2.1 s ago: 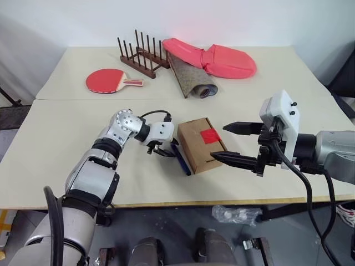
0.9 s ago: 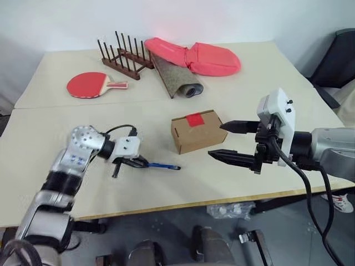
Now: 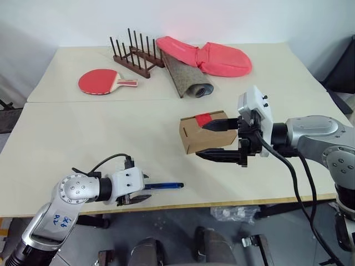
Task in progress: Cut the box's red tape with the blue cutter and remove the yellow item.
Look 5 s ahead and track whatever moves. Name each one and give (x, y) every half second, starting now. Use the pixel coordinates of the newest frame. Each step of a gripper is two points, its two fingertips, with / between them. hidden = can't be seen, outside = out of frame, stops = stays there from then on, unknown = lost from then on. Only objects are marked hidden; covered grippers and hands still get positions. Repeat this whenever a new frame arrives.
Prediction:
cardboard box with red tape: (208, 132) (209, 132) (207, 132) (207, 132) (207, 132) (204, 132) (201, 132) (200, 132) (198, 132) (203, 132) (202, 132)
blue cutter: (159, 186) (159, 186) (159, 185) (160, 186) (160, 185) (157, 187) (155, 190) (155, 188) (153, 191) (162, 185) (165, 160)
left gripper: (149, 177)/(151, 196) (152, 170)/(154, 197) (155, 181)/(154, 196) (155, 184)/(155, 188) (156, 183)/(156, 187) (152, 182)/(153, 191) (148, 181)/(149, 195) (146, 186)/(146, 192) (145, 188)/(144, 194) (153, 185)/(153, 190) (156, 160)/(157, 165)
right gripper: (202, 127)/(195, 153) (201, 128)/(195, 155) (204, 133)/(198, 161) (203, 144)/(199, 174) (194, 156)/(192, 188) (194, 155)/(193, 187) (195, 154)/(194, 185) (194, 157)/(194, 188) (183, 166)/(186, 199) (177, 166)/(177, 197) (173, 148)/(173, 167)

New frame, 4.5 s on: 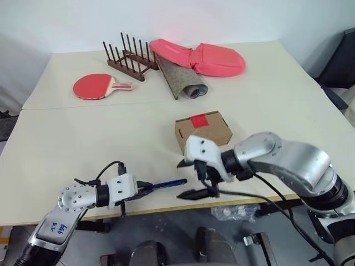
cardboard box with red tape: (203, 132) (202, 132) (200, 133) stops
blue cutter: (162, 185) (165, 160) (168, 135) (167, 127) (161, 137) (149, 154) (156, 175) (161, 188) stops
left gripper: (153, 185)/(153, 190) (156, 160)/(157, 165) (160, 135)/(161, 140) (160, 127)/(162, 132) (154, 139)/(156, 143) (143, 159)/(143, 163) (148, 178)/(148, 181) (156, 176)/(168, 201) (153, 170)/(157, 196) (159, 174)/(157, 200) (161, 182)/(158, 201)
right gripper: (177, 166)/(177, 197) (173, 148)/(173, 167) (169, 130)/(169, 137) (169, 118)/(168, 120) (174, 118)/(173, 121) (181, 126)/(180, 129) (184, 132)/(183, 134) (184, 135)/(183, 137) (199, 129)/(189, 139) (207, 148)/(201, 172) (210, 149)/(205, 176)

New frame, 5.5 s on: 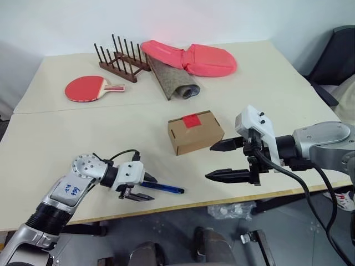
blue cutter: (159, 187) (156, 188) (153, 190) (153, 189) (153, 186) (154, 164) (159, 140) (162, 135) (165, 131) stops
left gripper: (158, 181)/(155, 199) (153, 184)/(151, 193) (150, 187)/(149, 193) (150, 187)/(150, 193) (150, 185)/(150, 191) (149, 164)/(150, 171) (151, 142)/(153, 149) (154, 137)/(157, 143) (158, 131)/(160, 137) stops
right gripper: (210, 149)/(205, 176) (210, 148)/(205, 175) (210, 147)/(205, 174) (204, 148)/(200, 175) (202, 145)/(197, 172) (193, 130)/(187, 153) (182, 115)/(173, 130) (173, 120)/(168, 130) (165, 125)/(164, 130) (167, 124)/(165, 128) (169, 123)/(168, 126)

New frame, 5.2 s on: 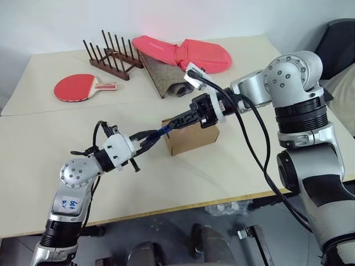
cardboard box with red tape: (190, 132) (190, 132) (190, 132) (191, 131) (191, 131) (189, 130) (188, 130) (188, 129) (186, 127) stops
blue cutter: (164, 130) (171, 118) (184, 100) (192, 91) (195, 90) (198, 89) (199, 89) (199, 89) (201, 89) (204, 91) (207, 91)
left gripper: (158, 130)/(160, 137) (129, 111)/(146, 132) (137, 129)/(148, 143) (159, 137)/(162, 142) (177, 134)/(178, 136) (176, 132)/(177, 134) (176, 141)/(176, 143) (177, 148)/(178, 151) (164, 130)/(164, 132) (157, 124)/(157, 126) (151, 118)/(152, 120)
right gripper: (170, 122)/(169, 126) (179, 110)/(178, 113) (191, 94)/(190, 97) (199, 86)/(198, 88) (203, 85)/(203, 87) (207, 84)/(206, 87) (208, 84)/(207, 86) (208, 84)/(207, 87) (209, 85)/(209, 87) (213, 87)/(212, 89) (215, 87)/(215, 90)

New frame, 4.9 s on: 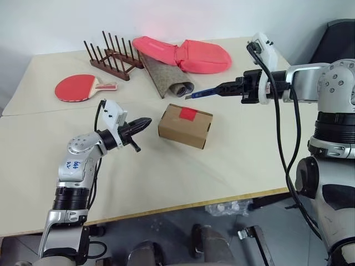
cardboard box with red tape: (185, 126) (185, 126) (185, 126) (186, 126) (184, 128) (184, 134) (180, 140) (176, 147) (178, 148) stops
blue cutter: (207, 93) (219, 98) (228, 107) (230, 117) (221, 128) (215, 133) (213, 140) (211, 143) (215, 138) (204, 130) (193, 121)
left gripper: (151, 119)/(152, 120) (156, 115)/(157, 116) (158, 113)/(159, 115) (155, 116)/(156, 118) (160, 117)/(161, 119) (163, 118)/(163, 120) (161, 121)/(161, 123) (156, 127)/(157, 129) (159, 123)/(160, 125) (162, 129)/(163, 130) (165, 134)/(165, 136)
right gripper: (215, 89)/(215, 91) (223, 96)/(222, 99) (229, 106)/(228, 109) (229, 115)/(228, 118) (220, 127)/(219, 129) (215, 132)/(214, 134) (213, 139)/(212, 141) (212, 142)/(210, 144) (216, 137)/(214, 140) (206, 128)/(205, 131) (197, 119)/(195, 122)

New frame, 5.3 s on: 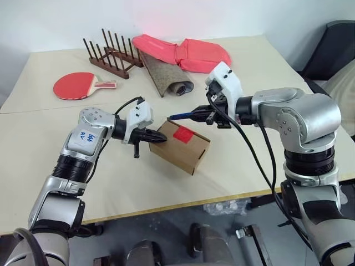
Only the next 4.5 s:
cardboard box with red tape: (180, 147) (179, 147) (180, 147) (180, 147) (180, 148) (179, 148) (180, 150) (182, 150) (182, 152) (180, 156)
blue cutter: (186, 115) (188, 118) (191, 121) (192, 122) (192, 122) (191, 122) (187, 125) (187, 127) (190, 129) (189, 131)
left gripper: (166, 137)/(167, 140) (166, 137)/(167, 140) (167, 137)/(167, 139) (168, 137)/(169, 139) (169, 136)/(170, 138) (170, 136)/(171, 139) (171, 139)/(172, 141) (171, 139)/(172, 142) (170, 134)/(170, 137) (165, 130)/(165, 132)
right gripper: (191, 113)/(190, 116) (192, 116)/(191, 119) (194, 119)/(193, 122) (195, 120)/(194, 123) (195, 119)/(194, 123) (195, 120)/(193, 123) (192, 123)/(191, 126) (192, 125)/(191, 128) (195, 127)/(194, 130) (195, 129)/(194, 132)

